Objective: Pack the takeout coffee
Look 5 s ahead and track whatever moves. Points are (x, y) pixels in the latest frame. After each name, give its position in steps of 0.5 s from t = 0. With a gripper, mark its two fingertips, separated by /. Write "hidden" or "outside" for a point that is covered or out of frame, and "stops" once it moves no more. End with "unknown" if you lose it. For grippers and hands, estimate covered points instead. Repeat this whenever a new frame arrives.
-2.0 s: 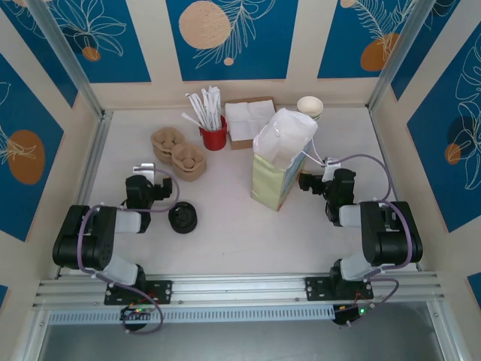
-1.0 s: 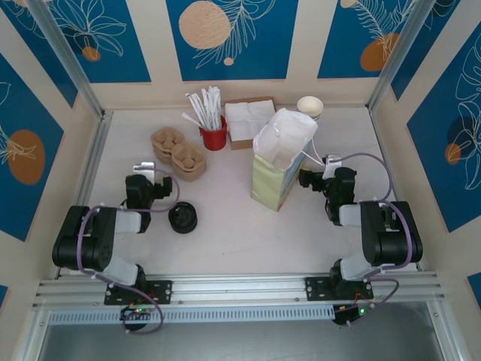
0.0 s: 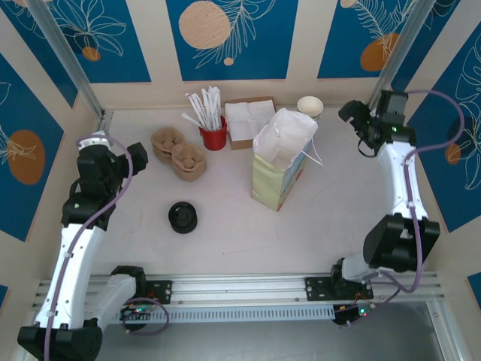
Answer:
green paper cup: (308, 111) (308, 111) (308, 111) (308, 111) (310, 108) (320, 95) (330, 82) (330, 133) (327, 200) (292, 208) (258, 216)
robot's left gripper: (108, 159)/(137, 148) (119, 165)/(147, 155) (121, 166)/(149, 157) (122, 167)/(150, 157) (122, 167)/(150, 157) (122, 168)/(150, 158) (121, 168)/(149, 158) (125, 172)/(152, 163) (136, 195)/(160, 186) (152, 214)/(174, 205) (157, 223)/(177, 216)
robot's right gripper: (346, 113)/(364, 131) (324, 102)/(337, 112) (317, 109)/(325, 114) (320, 109)/(323, 111) (319, 111)/(322, 112) (323, 101)/(324, 102) (344, 80)/(344, 81) (371, 136)/(371, 136) (344, 202)/(345, 202) (302, 229)/(302, 230) (262, 224)/(262, 224)

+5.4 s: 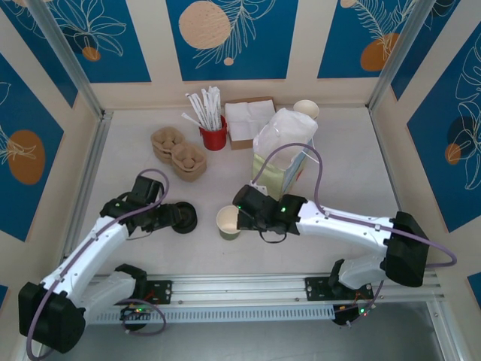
black plastic lid: (183, 216) (183, 216) (183, 216) (183, 212) (184, 204) (191, 196) (200, 198) (205, 198) (210, 194) (216, 191) (232, 195)
robot's left gripper: (162, 222)/(176, 217) (165, 219)/(173, 217) (168, 218)/(174, 216) (170, 217)/(173, 216) (170, 208)/(172, 208) (178, 198)/(179, 198) (189, 198)/(190, 198) (193, 198)/(195, 198) (194, 193)/(199, 193) (181, 174)/(196, 182) (204, 185)/(210, 201)
robot's right gripper: (245, 217)/(245, 217) (237, 215)/(237, 215) (233, 215)/(237, 214) (228, 211)/(237, 211) (223, 199)/(233, 200) (212, 193)/(224, 193) (209, 195)/(221, 194) (213, 195)/(222, 194) (221, 193)/(224, 193) (230, 188)/(232, 188) (243, 195)/(245, 195)

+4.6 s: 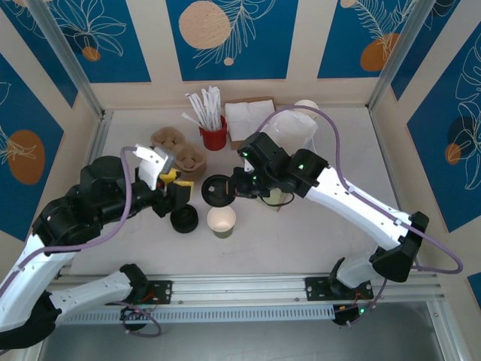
black plastic lid: (218, 191) (235, 196) (236, 207) (237, 208) (238, 209) (239, 208) (234, 204) (211, 200) (214, 209) (216, 214) (218, 215)
robot's left gripper: (182, 174)/(195, 184) (205, 186)/(210, 204) (215, 198)/(216, 218) (225, 204)/(224, 218) (226, 207)/(226, 212) (228, 204)/(229, 208) (222, 203)/(223, 205) (201, 200)/(202, 200) (201, 211)/(202, 211) (205, 213)/(206, 212) (205, 217)/(207, 215)
robot's right gripper: (230, 190)/(232, 190) (246, 197)/(248, 198) (247, 207)/(248, 208) (246, 210)/(248, 210) (247, 211)/(250, 212) (248, 198)/(258, 202) (263, 195)/(273, 198) (247, 215)/(257, 218) (243, 219)/(253, 222) (238, 217)/(248, 220) (234, 215)/(245, 218)

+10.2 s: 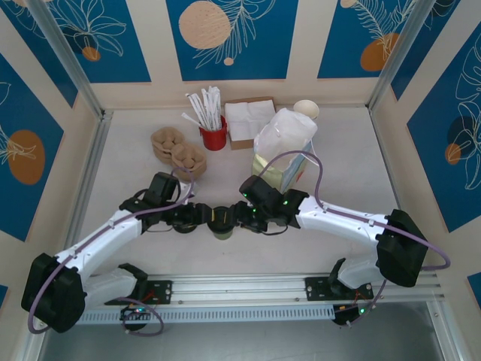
brown pulp cup carrier: (178, 150) (178, 150) (178, 150) (178, 150) (178, 150) (179, 149) (180, 146) (180, 140) (177, 117) (196, 107) (221, 117)
robot's left gripper: (204, 221)/(214, 218) (200, 206)/(212, 203) (180, 180)/(195, 175) (170, 168)/(183, 159) (172, 165)/(183, 156) (178, 162)/(184, 156) (180, 158)/(182, 156) (178, 151)/(180, 150) (170, 133)/(171, 132) (187, 130)/(188, 129) (205, 141)/(206, 141)
robot's right gripper: (229, 220)/(242, 224) (225, 214)/(239, 218) (224, 202)/(237, 205) (256, 177)/(267, 181) (276, 170)/(284, 176) (279, 171)/(287, 178) (279, 172)/(287, 178) (280, 174)/(288, 180) (280, 169)/(287, 174) (266, 155)/(271, 157) (245, 158)/(250, 155)

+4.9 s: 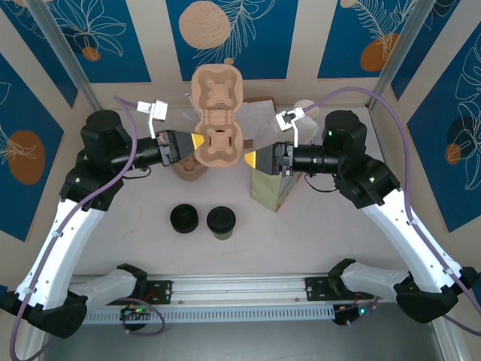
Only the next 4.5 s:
brown pulp cup carrier: (218, 115) (229, 122) (236, 124) (234, 134) (225, 152) (216, 169) (213, 174) stops
robot's left gripper: (202, 138)/(203, 139) (213, 146)/(214, 146) (213, 147)/(219, 150) (199, 130)/(209, 143) (203, 133)/(213, 152) (209, 152)/(216, 177) (210, 163)/(215, 182) (212, 165)/(217, 184) stops
robot's right gripper: (246, 157)/(251, 154) (244, 157)/(248, 154) (249, 154)/(249, 154) (258, 161)/(259, 161) (245, 180)/(245, 179) (233, 191)/(233, 191) (231, 194)/(231, 194) stops

